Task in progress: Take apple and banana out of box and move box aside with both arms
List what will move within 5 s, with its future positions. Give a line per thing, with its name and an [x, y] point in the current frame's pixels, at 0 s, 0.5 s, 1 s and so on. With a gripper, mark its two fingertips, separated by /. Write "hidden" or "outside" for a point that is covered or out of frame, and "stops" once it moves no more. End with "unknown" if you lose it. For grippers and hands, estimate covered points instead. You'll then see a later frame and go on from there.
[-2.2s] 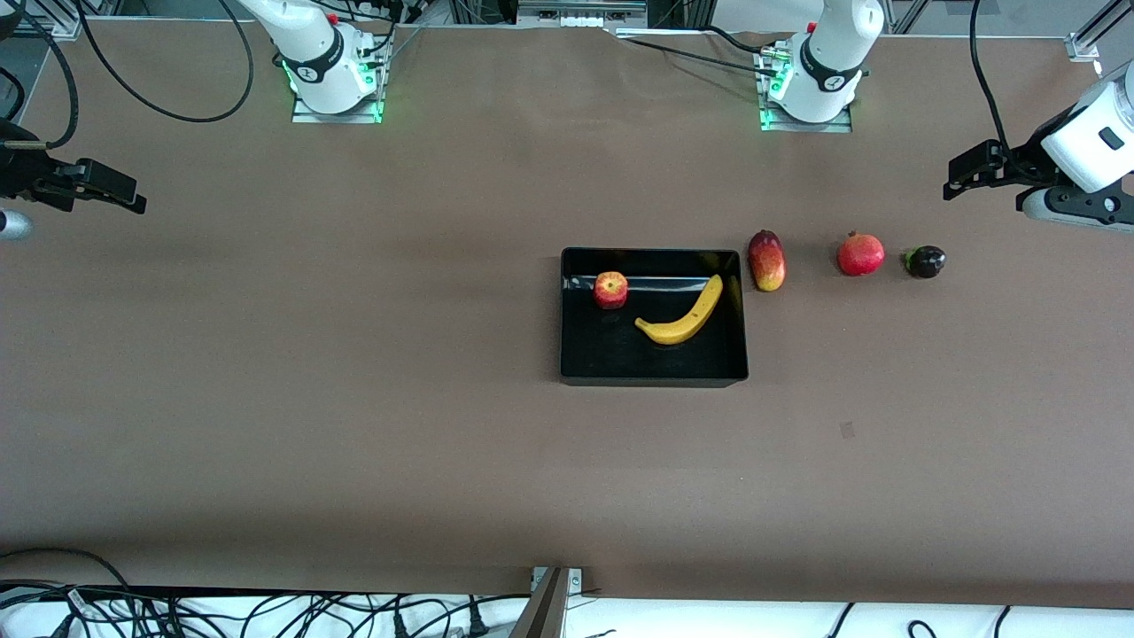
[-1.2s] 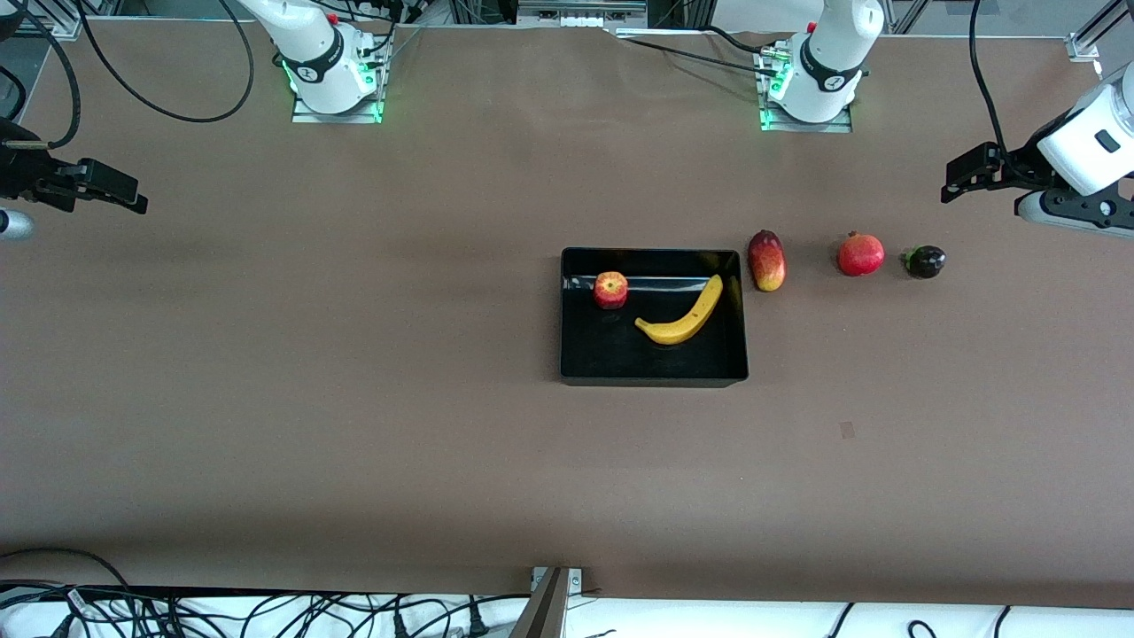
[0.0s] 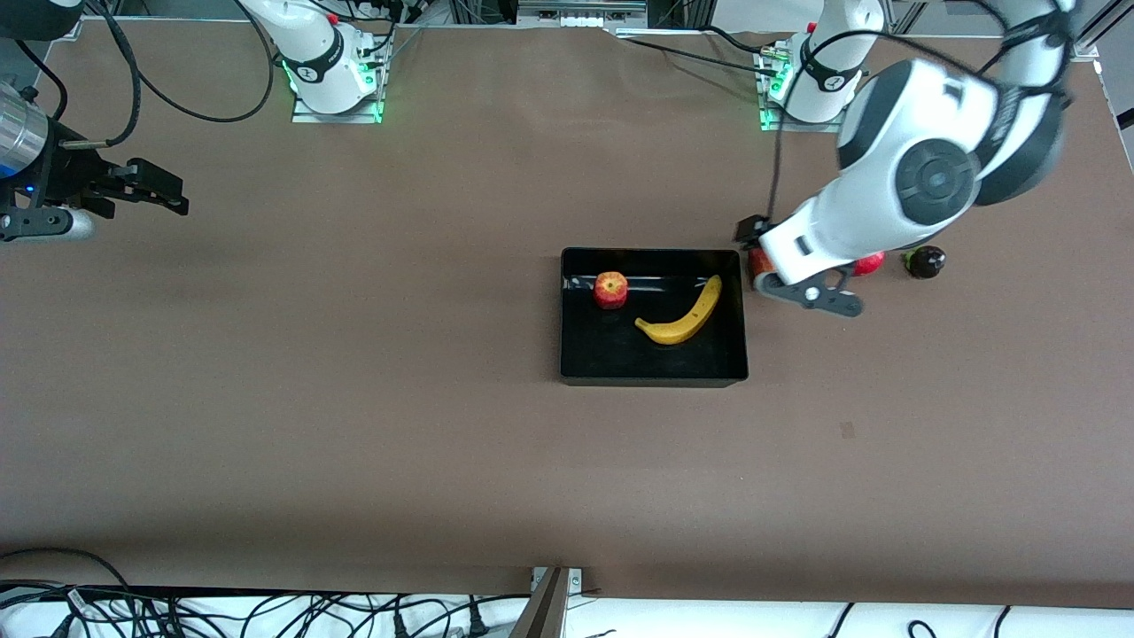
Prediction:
small red-yellow apple: [610, 289] [610, 289] hidden hidden hidden hidden hidden [820, 330] [831, 340] hidden hidden
robot's left gripper: [751, 243]/[808, 259] [634, 269]/[685, 279] [597, 284]/[644, 292] [586, 288]/[630, 295] [597, 293]/[628, 299] [609, 286]/[640, 291] [703, 292]/[738, 302] [800, 319]/[831, 336] [819, 339]/[847, 356] [814, 339]/[844, 357] [822, 324]/[866, 351]

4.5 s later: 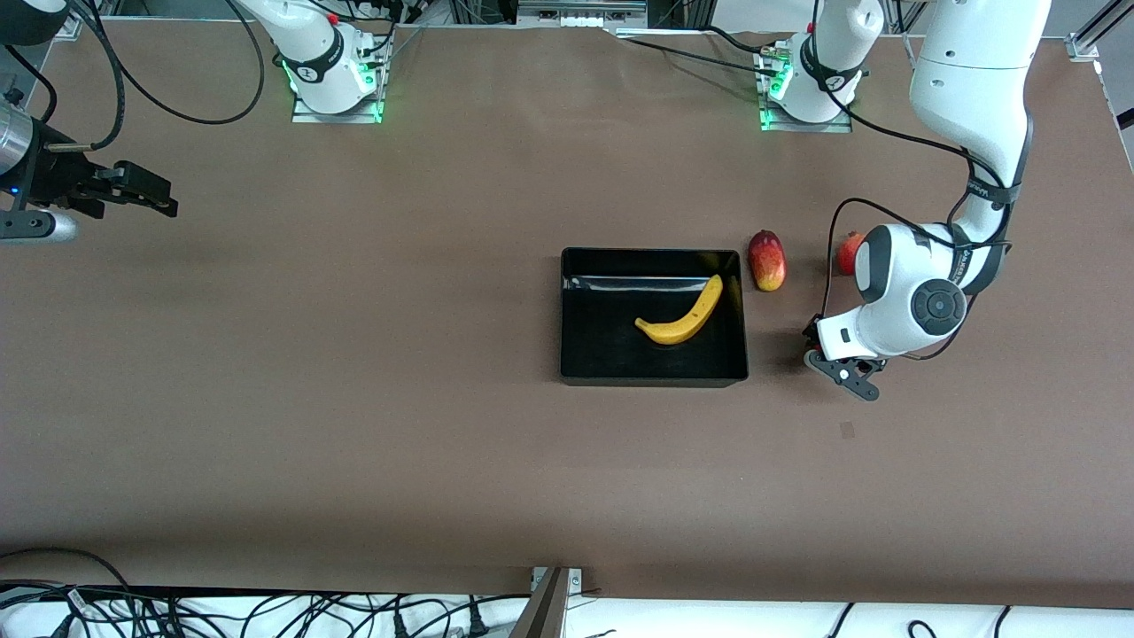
yellow banana: [684, 315] [684, 315] [684, 315] [684, 315] [684, 315] [681, 314] [676, 310] [674, 311] [678, 302] [734, 303] [801, 309]
robot's left gripper: [814, 339]/[844, 357] [821, 326]/[865, 352] [754, 283]/[798, 315] [686, 285]/[725, 314] [671, 293]/[706, 321] [666, 298]/[701, 325] [675, 311]/[687, 321] [679, 318]/[679, 318] [684, 303]/[684, 303] [720, 295]/[720, 295] [808, 316]/[808, 316]
robot's right gripper: [104, 211]/[172, 210] [104, 212]/[172, 210] [104, 212]/[172, 211] [104, 212]/[171, 211] [104, 212]/[171, 211] [104, 212]/[171, 211] [104, 212]/[171, 211] [104, 212]/[171, 211] [104, 212]/[171, 211] [106, 212]/[173, 211] [134, 223]/[200, 219]

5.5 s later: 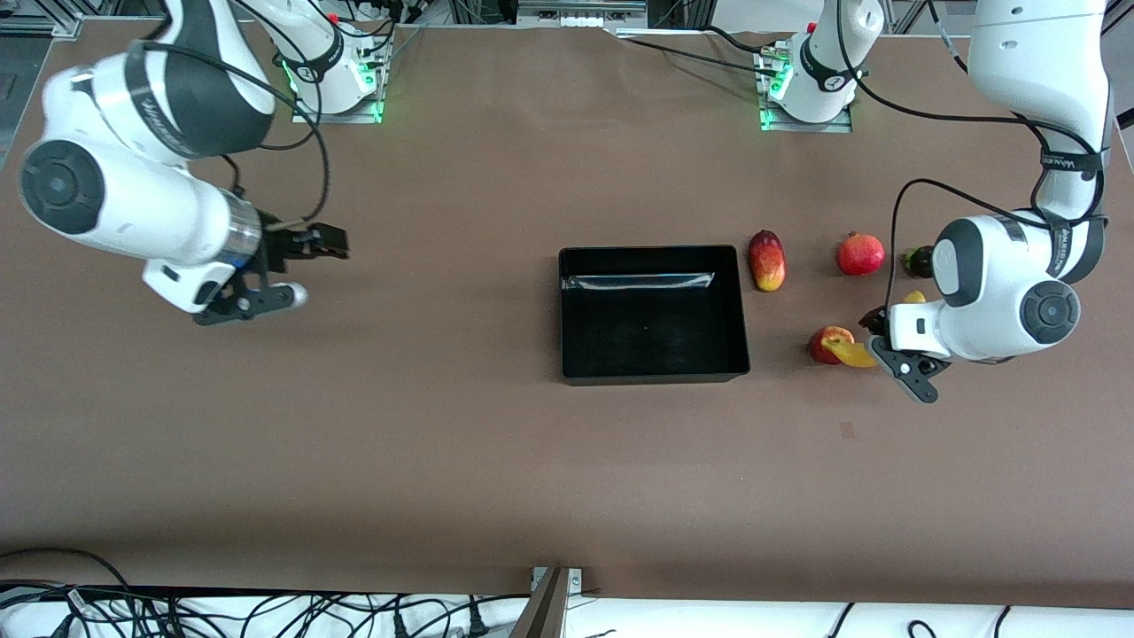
yellow banana: [881, 337] [906, 351] [911, 351] [917, 351] [911, 353] stops
black plastic box: [654, 315] [654, 316] [650, 317] [645, 319] [540, 330] [395, 333] [320, 320] [312, 311] stops
robot's left gripper: [879, 342]/[879, 342] [918, 357]/[918, 357] [929, 359]/[929, 359] [931, 360]/[931, 360] [920, 352]/[923, 365] [908, 327]/[932, 370] [950, 309]/[988, 357] [994, 213]/[1053, 261] [993, 179]/[1067, 209] [951, 197]/[1025, 206] [908, 222]/[978, 230]
robot's right gripper: [283, 265]/[340, 252] [450, 292]/[503, 288] [532, 299]/[572, 297] [555, 311]/[562, 311] [472, 318]/[474, 318] [298, 316]/[300, 316] [230, 299]/[232, 299] [226, 291]/[235, 292] [133, 270]/[188, 265] [61, 241]/[132, 227] [71, 232]/[142, 224]

